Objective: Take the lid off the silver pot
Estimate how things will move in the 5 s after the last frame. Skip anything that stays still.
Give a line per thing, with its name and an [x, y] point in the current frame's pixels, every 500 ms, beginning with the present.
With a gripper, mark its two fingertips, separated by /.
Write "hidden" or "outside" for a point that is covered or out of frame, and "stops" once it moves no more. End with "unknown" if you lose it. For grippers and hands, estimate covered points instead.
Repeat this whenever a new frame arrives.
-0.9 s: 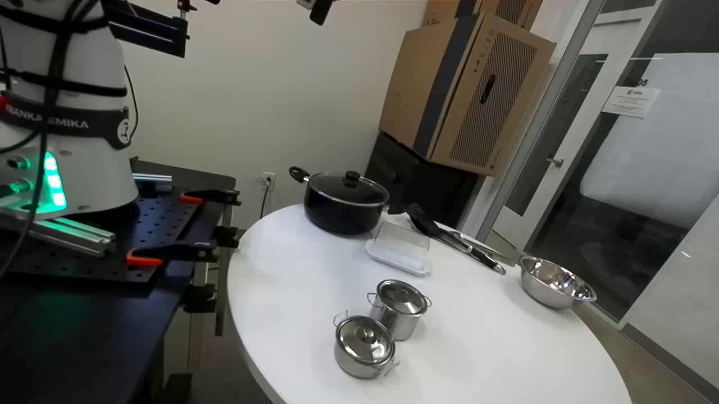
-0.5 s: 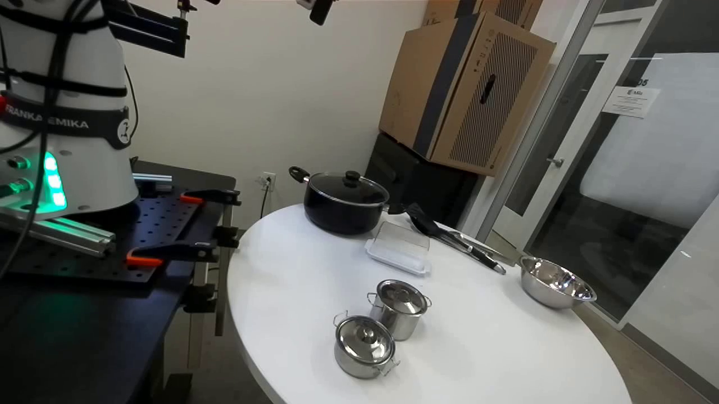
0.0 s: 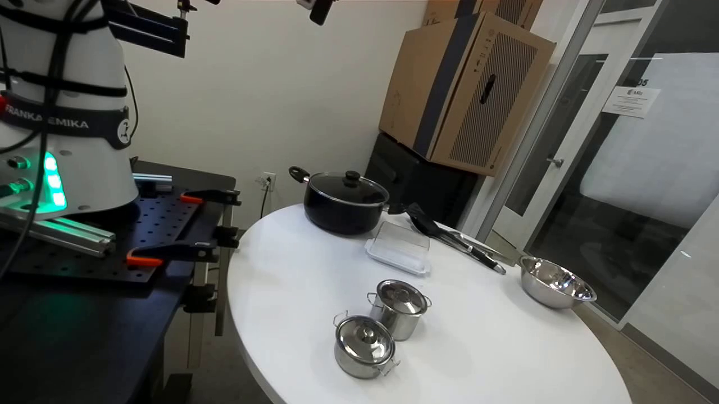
gripper: [304, 7]/[316, 25] [315, 10]/[324, 27] [400, 56]/[385, 67] [476, 85]/[442, 90] [490, 95]/[453, 98] [559, 166]/[513, 156] [579, 198]/[522, 178] [594, 199]/[531, 179] [550, 209]/[499, 186] [487, 230]/[454, 203] [441, 260]/[423, 234]

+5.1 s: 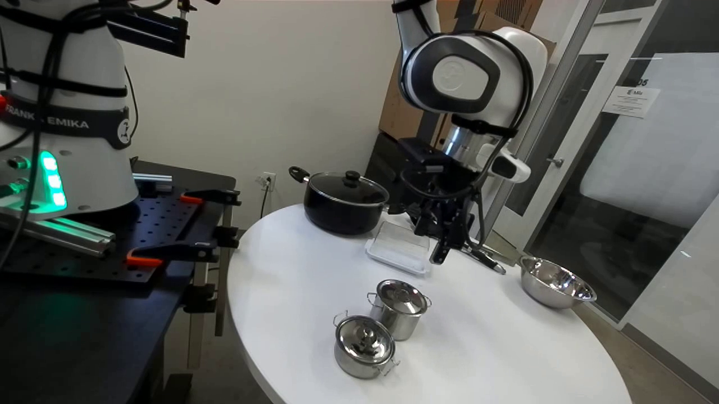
small silver pot lid: [402, 296] [402, 296] [402, 296] [402, 296] [402, 296] [402, 296] [402, 296] [405, 292] [409, 286] [413, 279] [400, 256]
gripper: [435, 263]/[419, 237] [433, 266]/[420, 239] [415, 278]/[412, 249] [404, 291]/[408, 262] [403, 295]/[411, 267] [403, 298]/[414, 271] [396, 302]/[408, 277] [398, 299]/[405, 286] [402, 293]/[402, 293] [407, 287]/[407, 286] [400, 249]/[400, 249]

